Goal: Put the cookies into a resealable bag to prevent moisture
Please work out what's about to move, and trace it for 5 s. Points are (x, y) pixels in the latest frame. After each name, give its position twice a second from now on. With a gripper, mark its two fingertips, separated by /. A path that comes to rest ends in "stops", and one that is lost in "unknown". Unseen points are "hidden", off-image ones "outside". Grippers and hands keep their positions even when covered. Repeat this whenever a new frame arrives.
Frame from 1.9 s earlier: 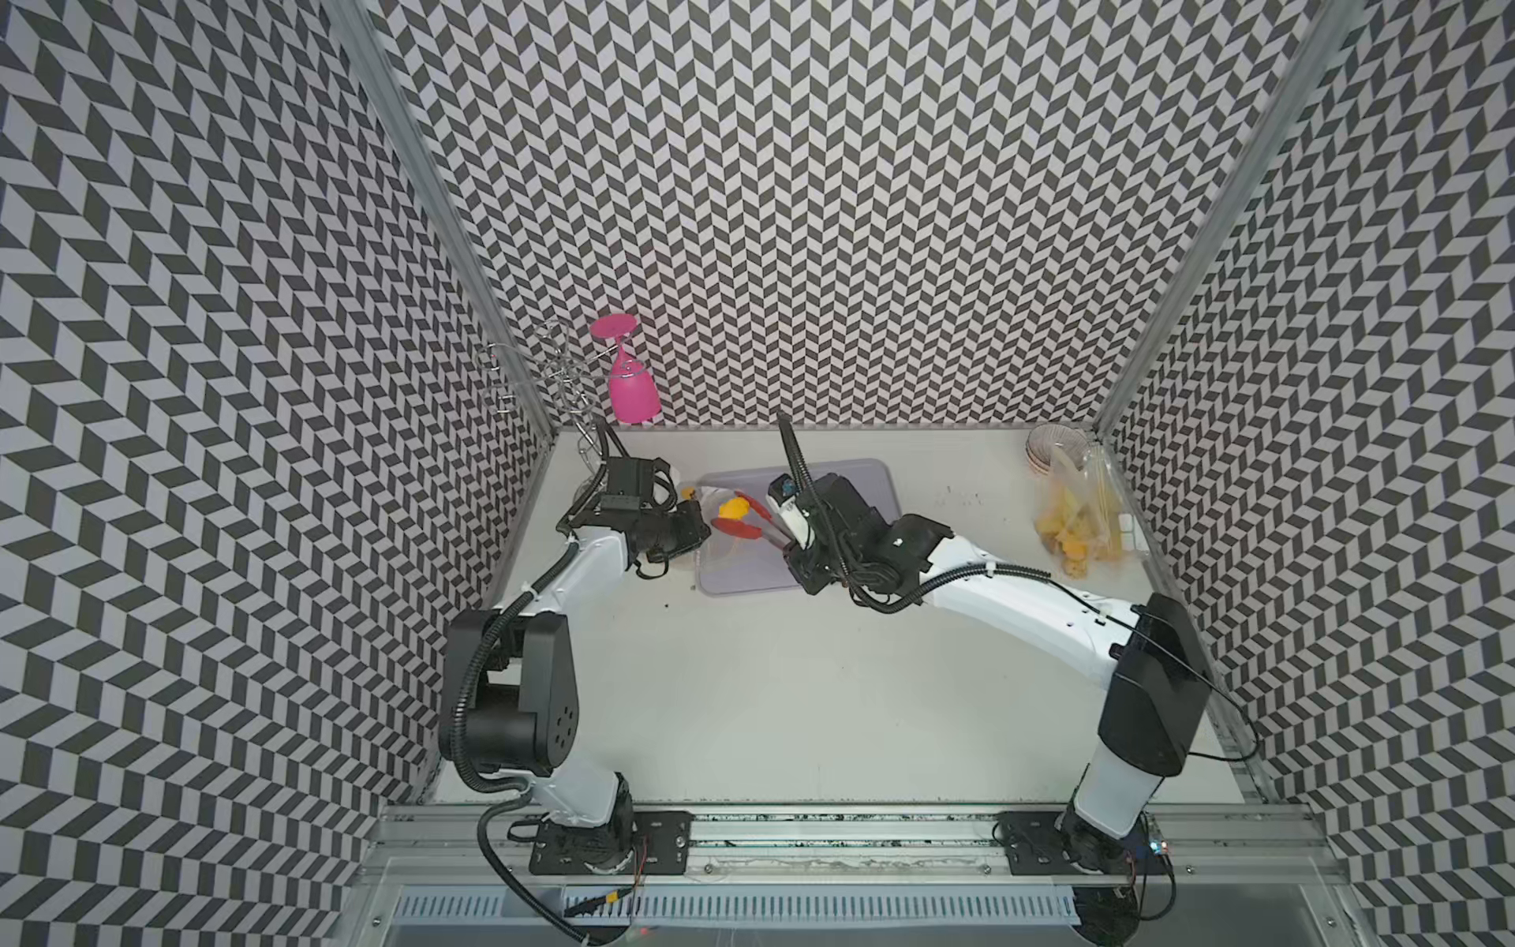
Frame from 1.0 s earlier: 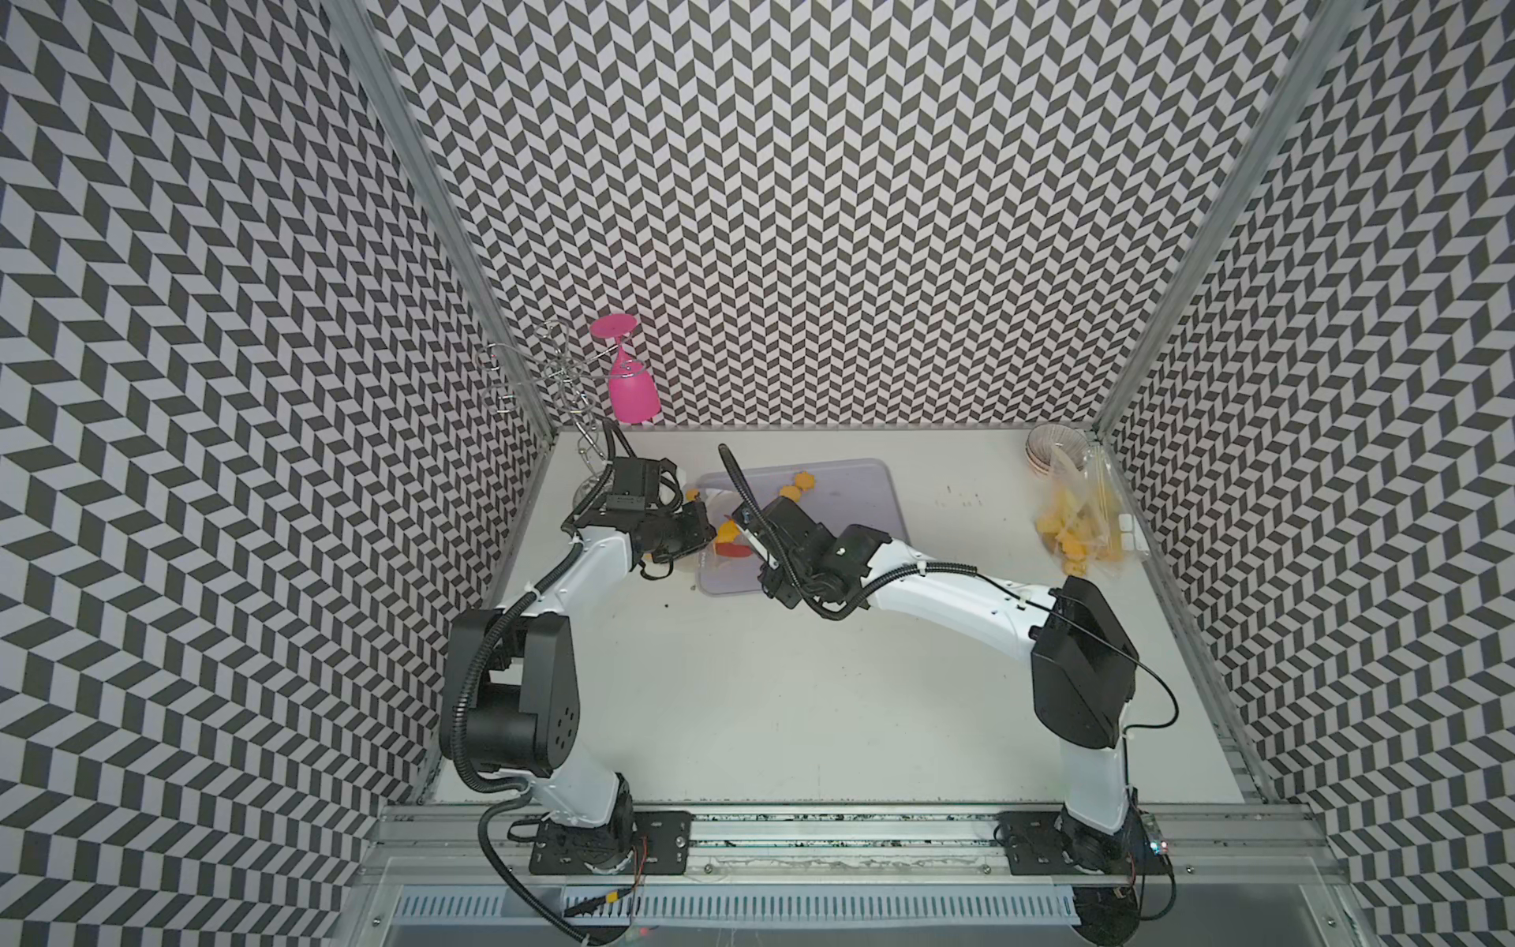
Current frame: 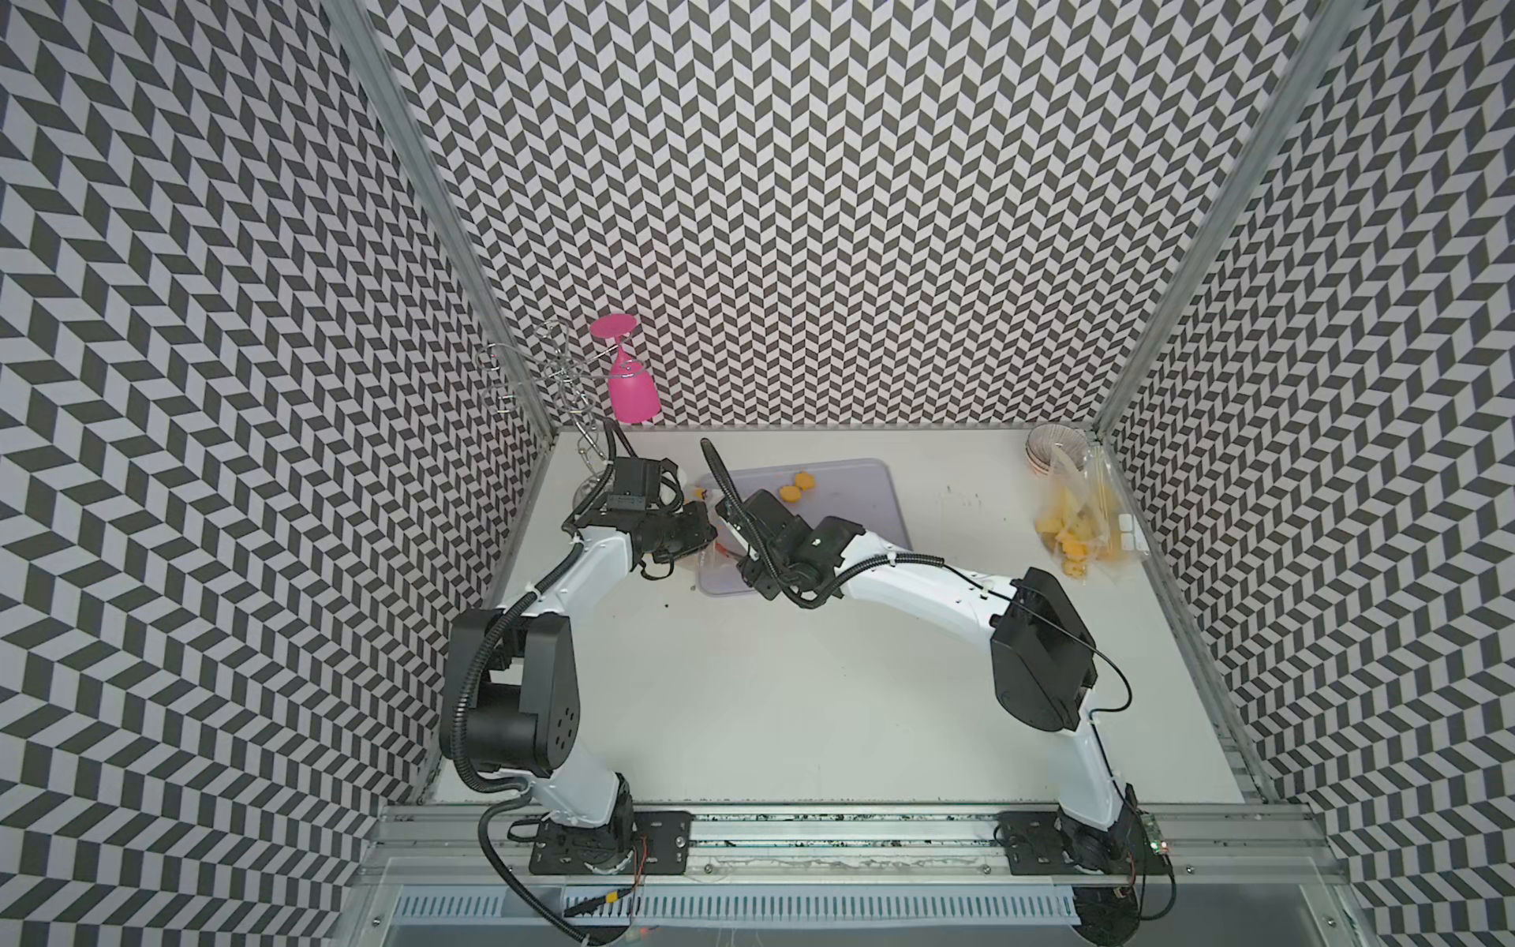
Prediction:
red-tipped tongs: (746, 556) (798, 548) (836, 538) (819, 538) (817, 532) (817, 530) (836, 534) (820, 539) (793, 544) (767, 548) (762, 551)
round orange cookie: (791, 492) (791, 492) (791, 492) (791, 492) (791, 492) (789, 494) (801, 495) (783, 503) (755, 513) (728, 524) (709, 533)
robot's left gripper: (717, 532)/(717, 532) (708, 531)/(708, 531) (686, 525)/(686, 525) (683, 523)/(683, 523) (683, 523)/(684, 523) (684, 523)/(684, 523) (704, 525)/(704, 525) stops
robot's right gripper: (752, 566)/(773, 543) (799, 570)/(822, 551) (832, 555)/(855, 546) (818, 555)/(842, 546) (814, 549)/(839, 541) (810, 542)/(829, 535) (837, 551)/(853, 545) (810, 564)/(824, 553) (792, 575)/(805, 564) (771, 567)/(783, 556) (759, 565)/(782, 546)

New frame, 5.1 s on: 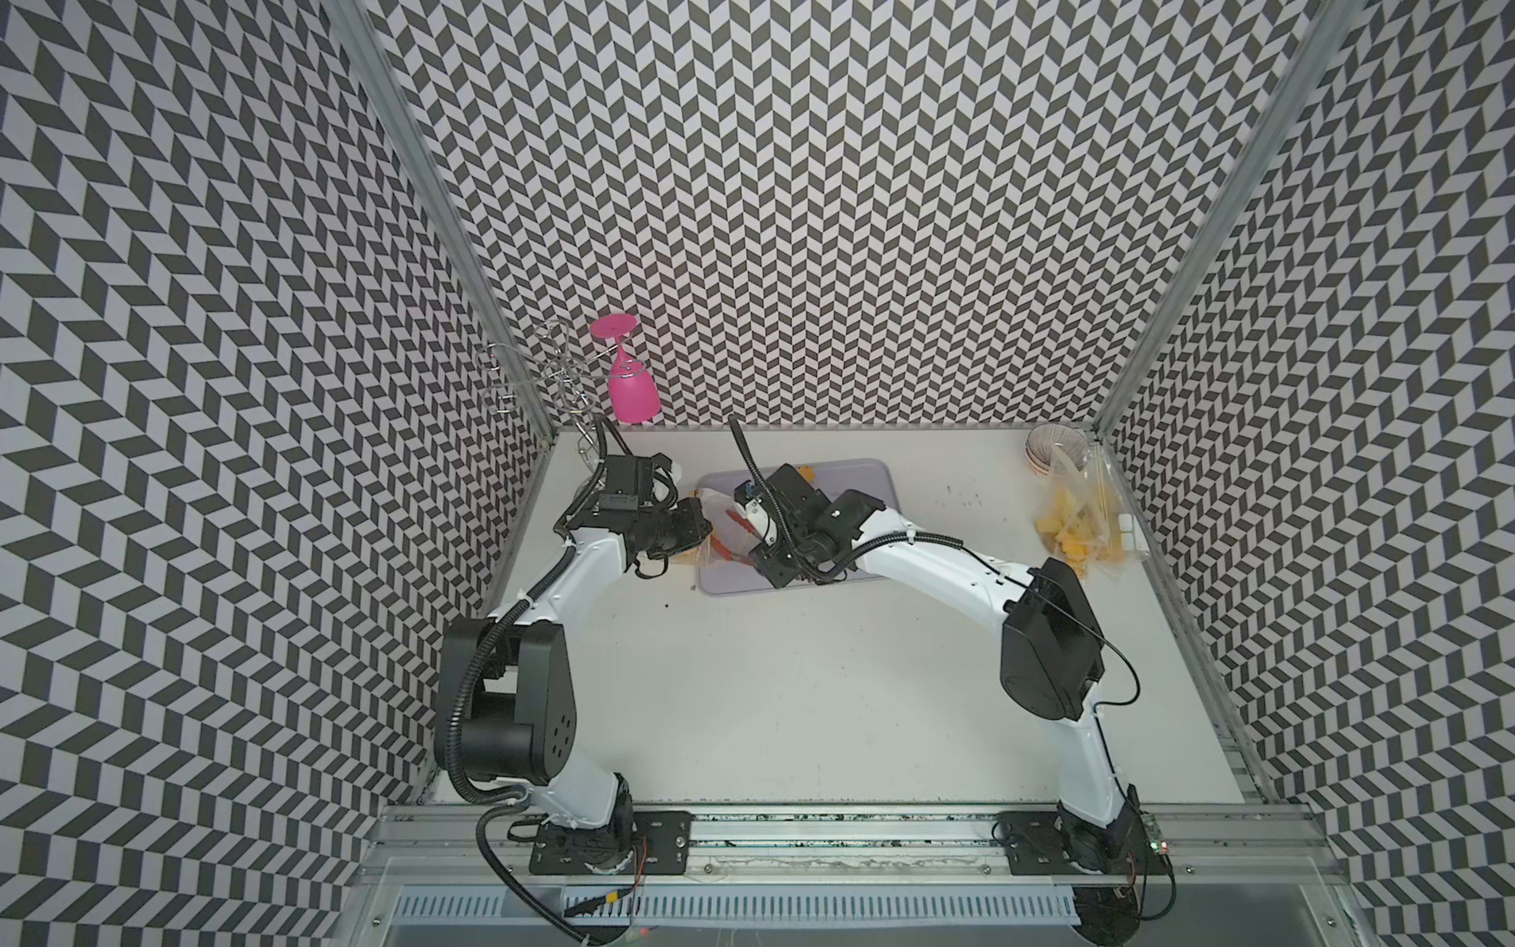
red-tipped tongs: (762, 552) (800, 542) (843, 533) (834, 524) (829, 517) (836, 518) (840, 516) (779, 549) (762, 549) (799, 542) (836, 535)
round orange cookie: (682, 556) (682, 556) (675, 552) (675, 552) (675, 552) (675, 552) (675, 552) (675, 552) (668, 556) (658, 559) (649, 561)
round orange cookie: (705, 535) (705, 540) (698, 537) (698, 537) (698, 537) (698, 537) (698, 537) (698, 540) (682, 549) stops
round orange cookie: (802, 476) (802, 476) (802, 476) (802, 476) (804, 474) (810, 483) (802, 476) (731, 521) (715, 526) (705, 535) (696, 545)
robot's right gripper: (759, 566)/(781, 546) (802, 560)/(823, 546) (837, 545)/(858, 538) (828, 536)/(854, 529) (818, 521)/(845, 515) (823, 526)/(842, 522) (840, 527)/(857, 521) (789, 564)/(802, 554) (768, 562)/(782, 552) (759, 564)/(781, 548) (833, 556)/(855, 545)

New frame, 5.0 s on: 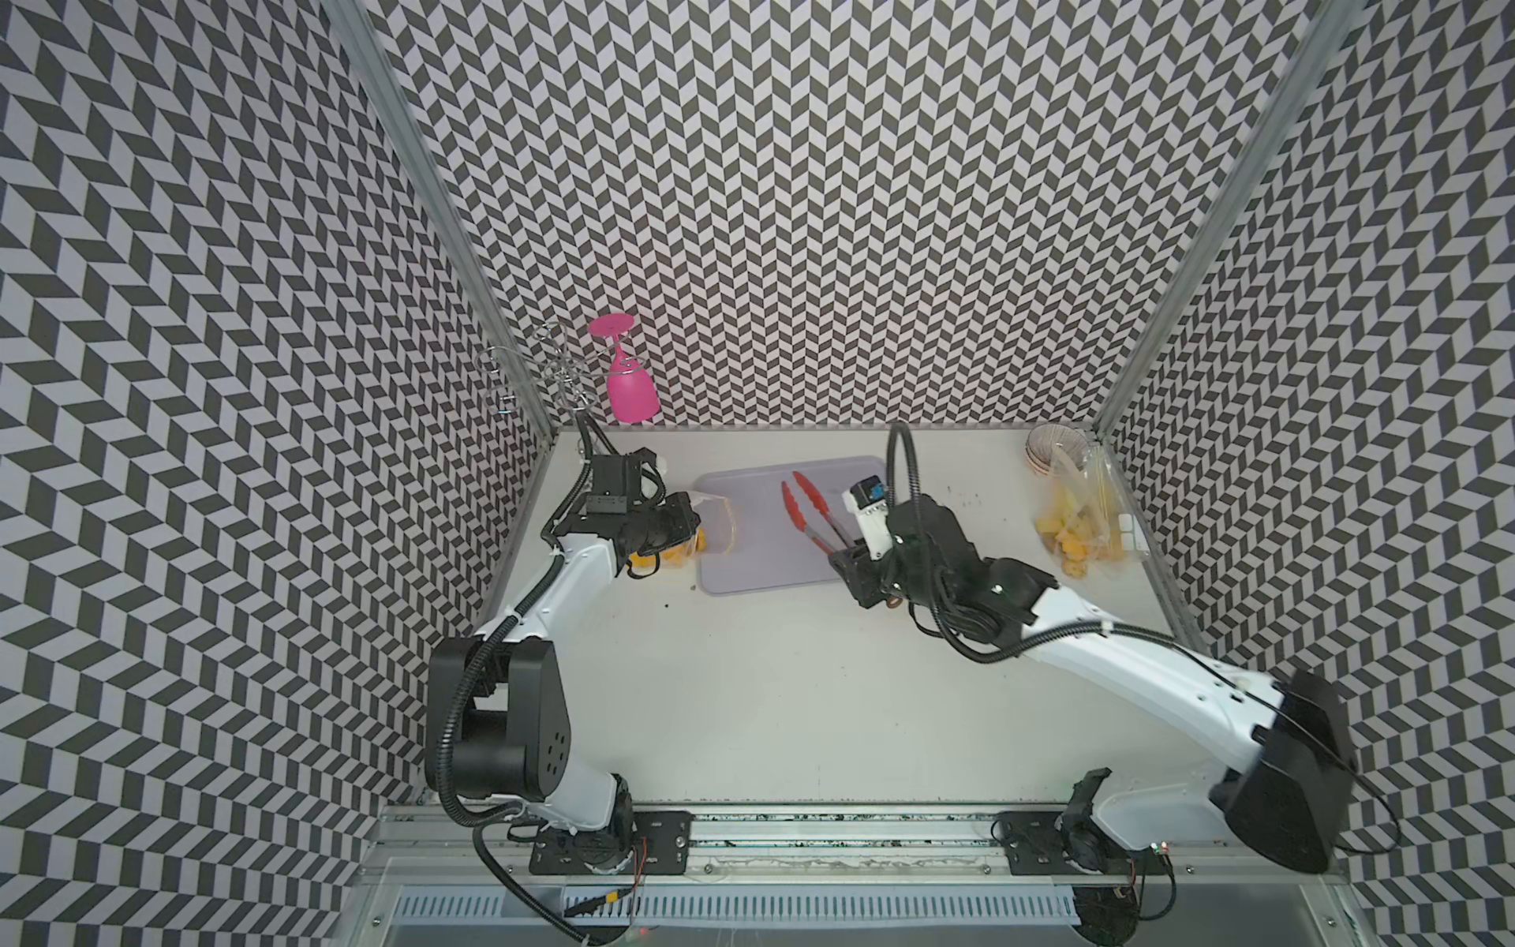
clear resealable bag: (684, 530) (688, 537) (709, 547) (790, 591) (831, 641) (824, 679) (810, 666) (795, 653) (786, 649) (788, 651) (822, 636)
red-tipped tongs: (836, 535) (920, 601) (951, 630) stops
round orange cookie: (649, 561) (647, 570) (673, 589) (783, 629) (838, 671) (826, 708) (821, 701) (817, 694) hidden (810, 691) (822, 677)
round orange cookie: (675, 556) (675, 561) (690, 575) (786, 612) (842, 657) (840, 698) (833, 687) (826, 675) hidden hidden hidden
round orange cookie: (696, 545) (698, 548) (708, 572) (799, 617) (856, 660) (859, 698) (851, 688) (843, 677) hidden hidden hidden
robot's left gripper: (699, 519)/(700, 519) (700, 519)/(700, 519) (700, 521)/(701, 521) (790, 544)/(790, 544) (815, 601)/(815, 602) (818, 623)/(818, 624) (805, 613)/(806, 613) (774, 603)/(775, 603) (769, 605)/(770, 605) (772, 605)/(772, 605) (762, 592)/(780, 598)
robot's right gripper: (833, 556)/(855, 545) (951, 624)/(976, 626) (925, 640)/(976, 647) (943, 557)/(993, 562) (903, 594)/(938, 564) (858, 662)/(867, 603) (832, 682)/(853, 627) (808, 675)/(831, 620) (775, 669)/(793, 612) (779, 645)/(781, 639) (799, 634)/(800, 633)

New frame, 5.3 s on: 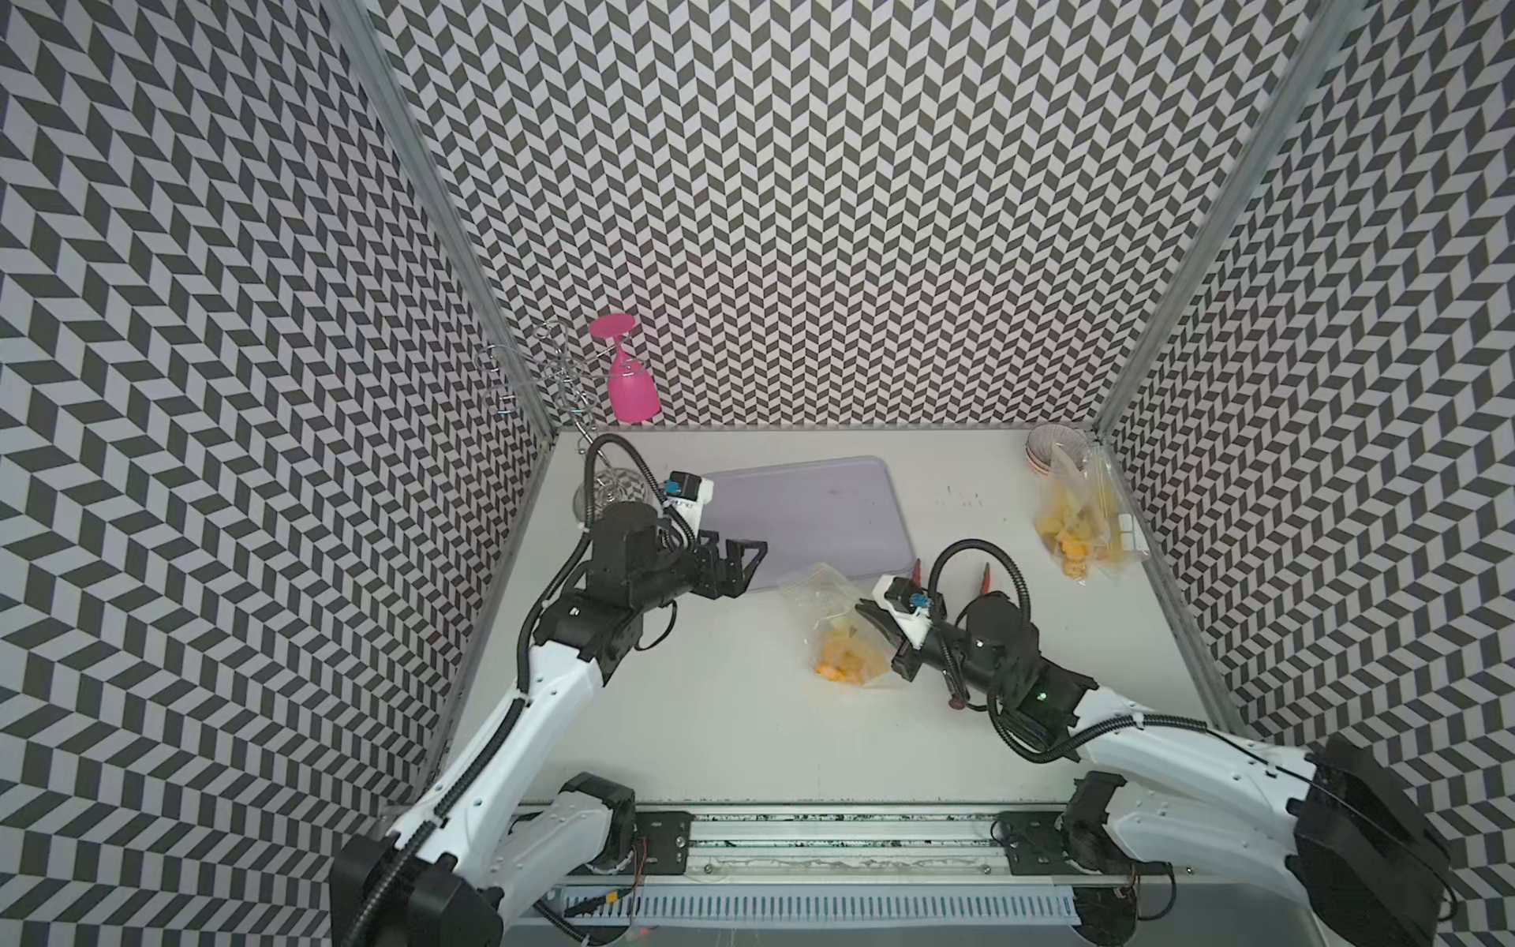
clear resealable bag: (840, 627) (871, 541) (864, 557) (856, 578) (866, 582) (866, 586) (861, 592) (835, 599) (817, 614) stops
round orange cookie: (829, 670) (875, 581) (870, 602) (863, 630) (868, 643) (868, 639) (848, 632) (799, 623) (776, 634) stops
round orange cookie: (838, 651) (882, 565) (868, 584) (853, 610) (861, 621) (863, 618) (847, 613) (808, 608) (793, 627) stops
round orange cookie: (852, 670) (899, 581) (892, 596) (884, 618) (891, 631) (888, 626) (870, 621) (830, 620) (819, 638) stops
robot's left gripper: (721, 538)/(766, 547) (728, 519)/(758, 537) (779, 538)/(800, 583) (789, 544)/(806, 591) (794, 553)/(806, 593) (798, 569)/(803, 592) (802, 568)/(802, 569) (790, 575)/(791, 575) stops
robot's right gripper: (856, 608)/(856, 607) (889, 532)/(890, 530) (896, 516)/(897, 513) (896, 548)/(896, 545) (903, 551)/(903, 548) (900, 557)/(900, 554) (910, 552)/(910, 549) (894, 616)/(895, 613) (897, 625)/(915, 604) (890, 616)/(915, 576) (880, 638)/(893, 591)

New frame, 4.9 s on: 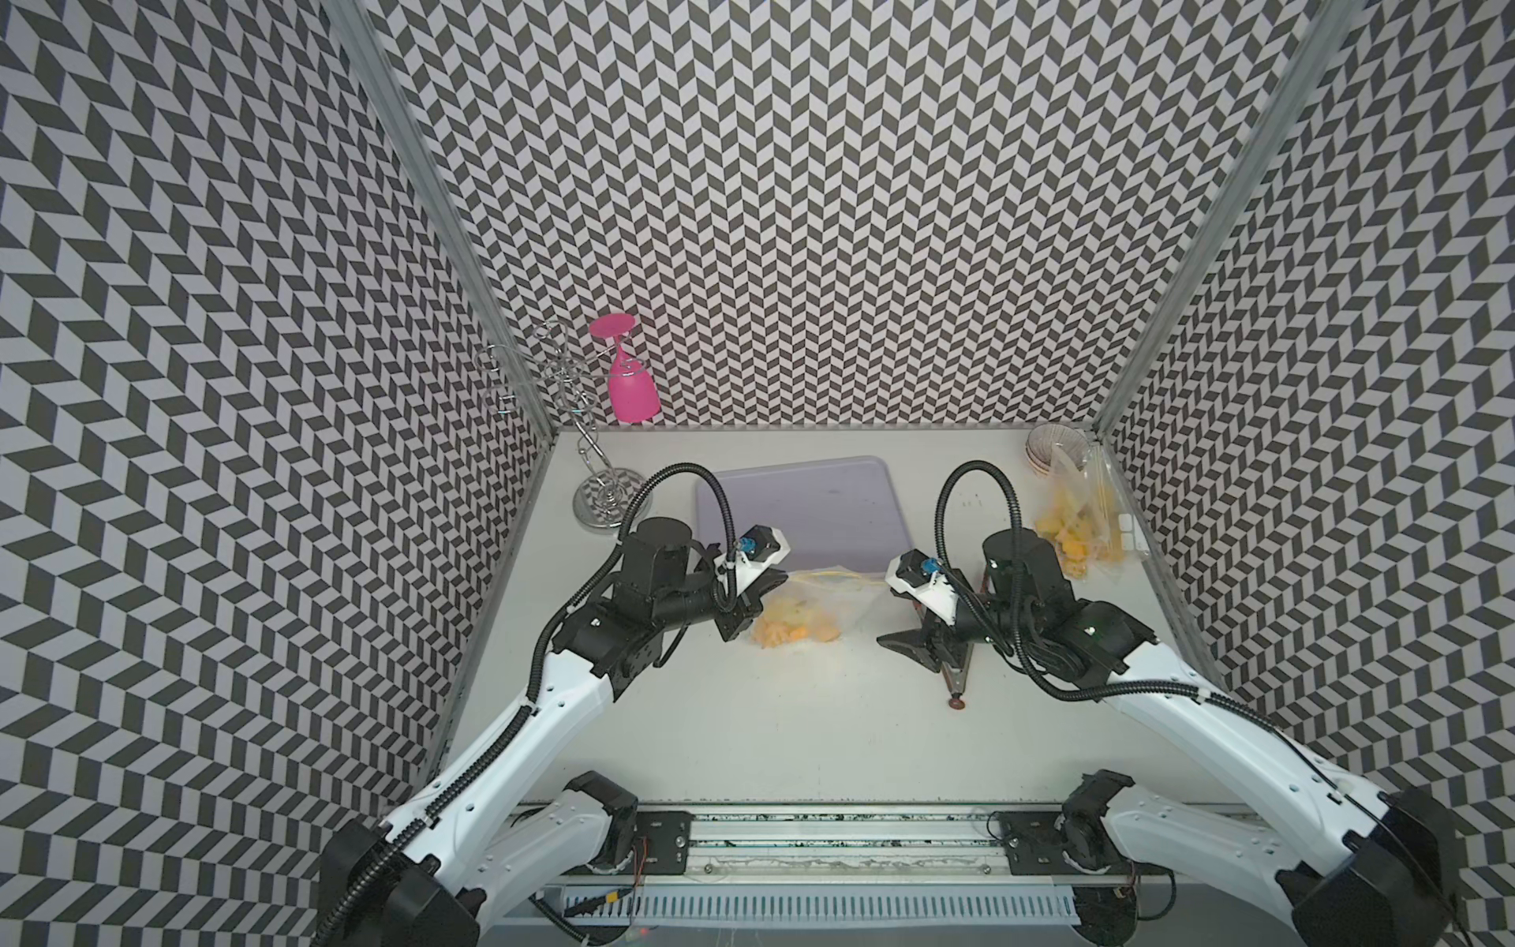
clear resealable bag: (819, 606) (819, 608) (817, 610) (830, 622) stops
round orange cookie: (774, 634) (774, 634) (776, 636) (799, 644) stops
round orange cookie: (793, 625) (793, 625) (793, 625) (815, 629) (831, 632) stops
round orange cookie: (821, 632) (821, 632) (821, 632) (835, 633) (845, 634) (844, 637) (842, 642) (839, 642) (836, 644) (845, 640) (862, 634)
robot's left gripper: (786, 577)/(786, 577) (787, 578)/(787, 579) (788, 578)/(789, 579) (787, 567)/(799, 592) (791, 570)/(813, 627) (801, 611)/(822, 657) (798, 623)/(803, 634) (804, 629)/(804, 629) (799, 616)/(799, 617) (798, 600)/(807, 618) (802, 597)/(816, 620)
robot's right gripper: (879, 640)/(892, 593) (886, 617)/(903, 567) (879, 602)/(884, 580) (884, 596)/(885, 594) (886, 595)/(886, 593) (886, 594)/(887, 592) (890, 589)/(890, 588) (883, 603)/(888, 583) (886, 605)/(888, 592) (885, 597)/(885, 595) (883, 592)/(884, 590)

